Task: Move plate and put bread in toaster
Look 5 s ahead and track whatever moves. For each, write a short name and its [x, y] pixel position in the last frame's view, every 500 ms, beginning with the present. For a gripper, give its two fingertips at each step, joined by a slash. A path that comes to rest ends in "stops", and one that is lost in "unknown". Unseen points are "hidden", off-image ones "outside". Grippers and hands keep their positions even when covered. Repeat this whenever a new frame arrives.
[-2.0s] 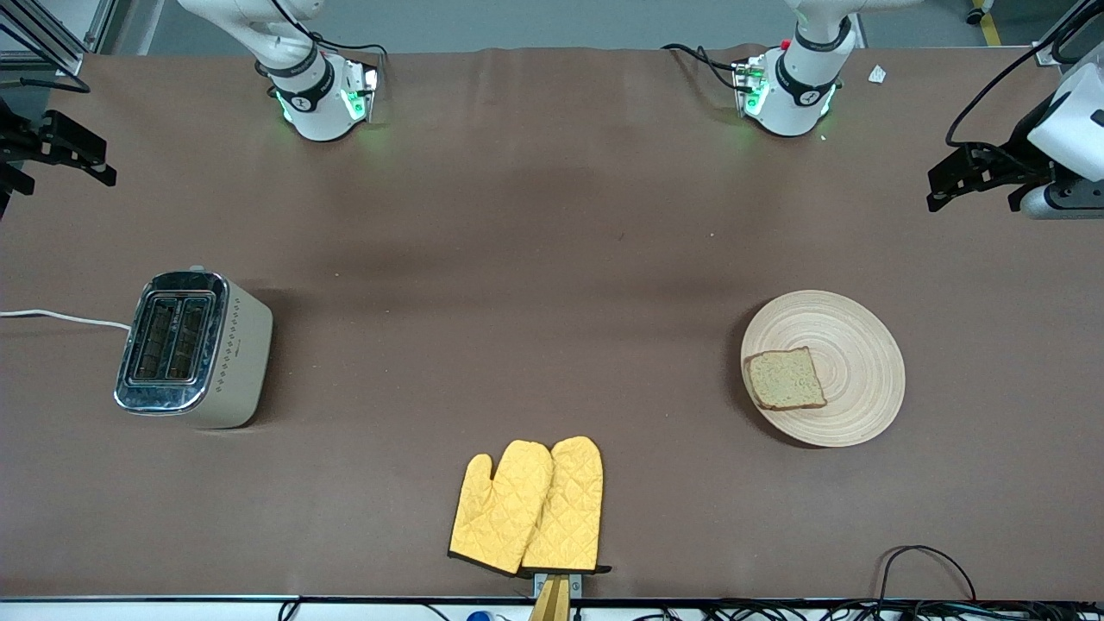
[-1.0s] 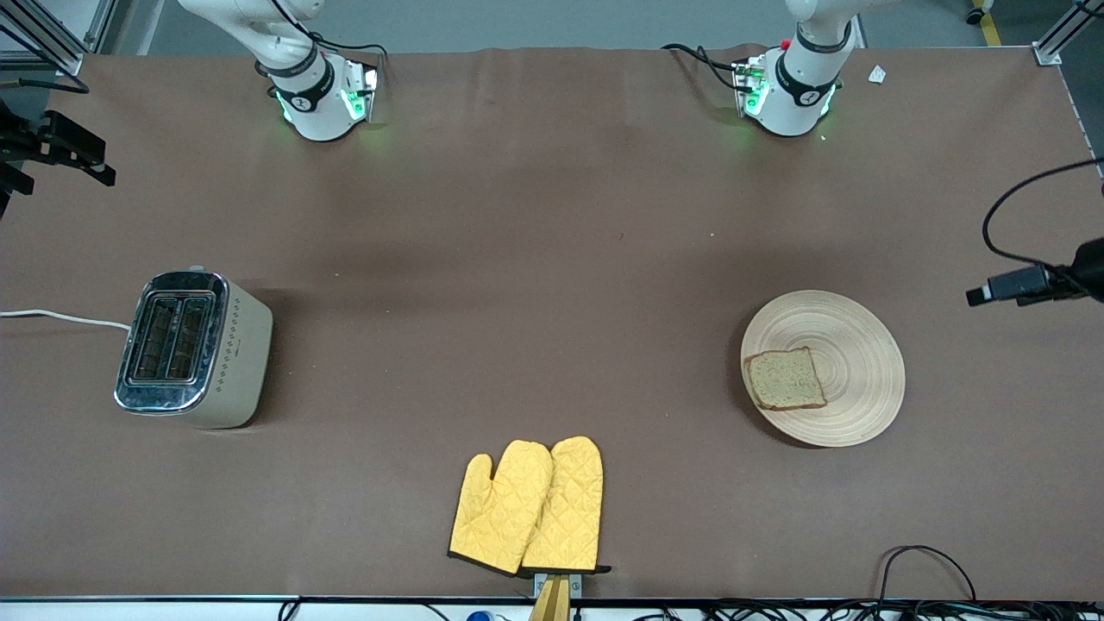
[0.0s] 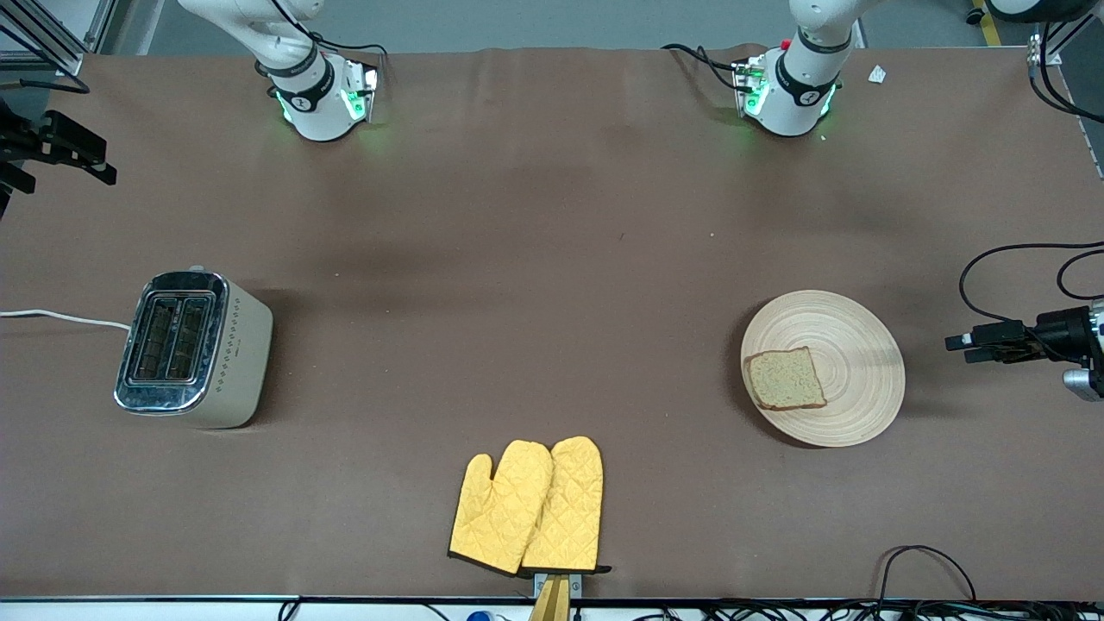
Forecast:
round wooden plate: [823, 367] [823, 367] [823, 367] [823, 367] [823, 367] [822, 367] [806, 364] [719, 362] [633, 360] [550, 358] [520, 351]
slice of bread: [785, 379] [785, 379] [785, 379] [785, 379] [785, 379] [784, 378] [767, 360] [681, 356] [595, 352] [514, 348] [485, 343]
robot's left gripper: [948, 346]/[966, 358] [933, 352]/[945, 369] [917, 355]/[926, 372] [900, 356]/[907, 372] [892, 358]/[896, 370] [886, 365]/[888, 370] [880, 368]/[881, 370] [817, 379]/[817, 381] [702, 380]/[704, 382] [617, 375]/[619, 376] [577, 362]/[578, 363]
robot's right gripper: [37, 186]/[112, 179] [37, 186]/[112, 179] [37, 186]/[113, 179] [37, 186]/[113, 179] [37, 186]/[113, 179] [38, 186]/[113, 179] [38, 186]/[113, 179] [38, 186]/[113, 178] [76, 207]/[143, 196] [204, 278]/[259, 270] [277, 314]/[323, 311]

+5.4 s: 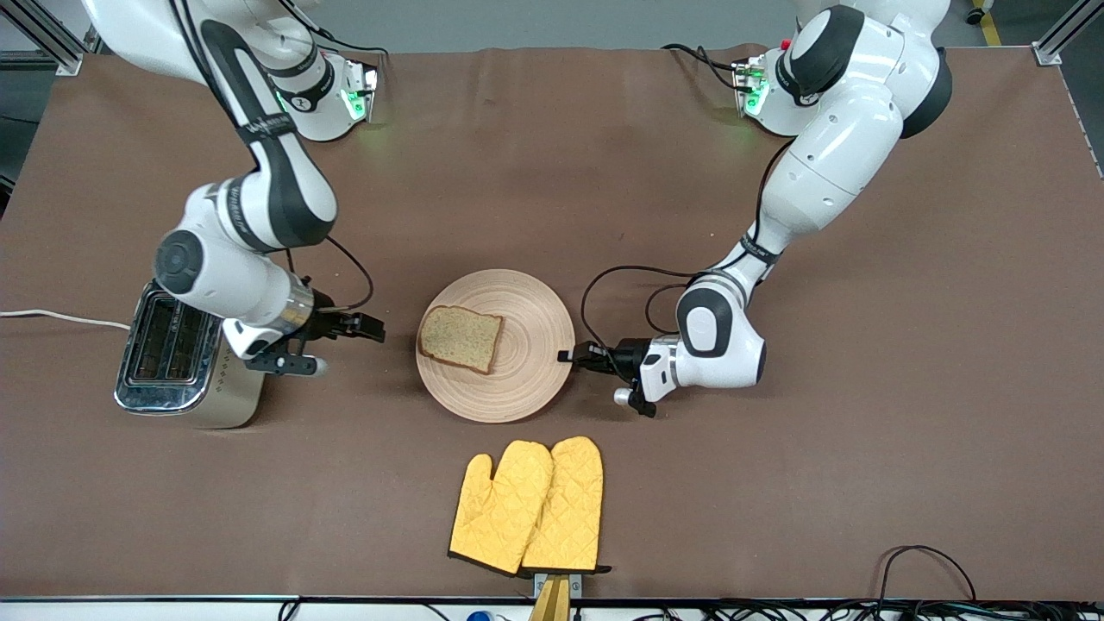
slice of bread: [461, 338] [461, 338] [461, 338] [461, 338] [461, 338] [461, 339] [440, 333] [355, 308] [244, 296] [181, 309] [174, 319]
robot's left gripper: [557, 356]/[559, 358] [568, 366]/[582, 374] [663, 423]/[679, 427] [749, 404]/[773, 408] [808, 357]/[853, 352] [892, 295]/[956, 285] [955, 225]/[1029, 217] stops
robot's right gripper: [336, 334]/[379, 337] [383, 325]/[424, 333] [406, 324]/[436, 330] [412, 325]/[432, 329] [417, 327]/[429, 329] [421, 328]/[424, 329] [420, 318]/[421, 318] [340, 290]/[341, 290] [187, 268]/[188, 268] [123, 282]/[125, 282] [114, 302]/[116, 302]

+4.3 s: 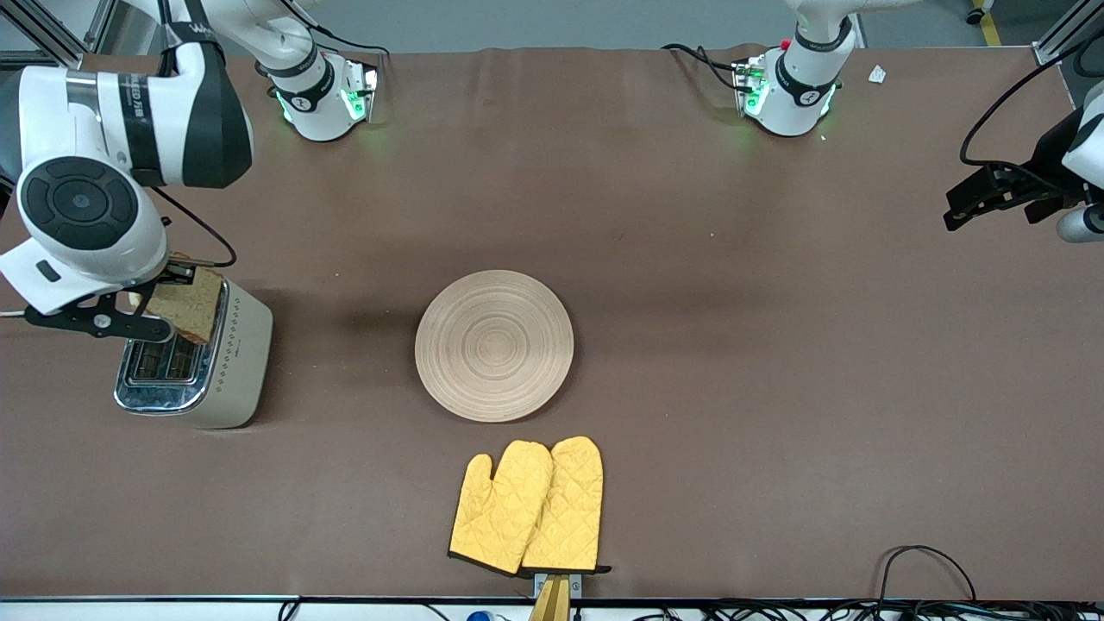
slice of bread: [185, 304] [177, 314] [170, 324] [166, 328] [165, 328] [162, 329] [158, 332] [168, 337] [175, 341] stops
robot's right gripper: [141, 274]/[142, 274] [114, 291]/[115, 292] [117, 306]/[119, 306] [117, 308]/[119, 308] [114, 307]/[115, 308] [109, 308]/[110, 308] [108, 309]/[110, 310] [124, 318]/[126, 318] [131, 335]/[161, 338] [117, 321]/[183, 335] [38, 230]/[107, 241]

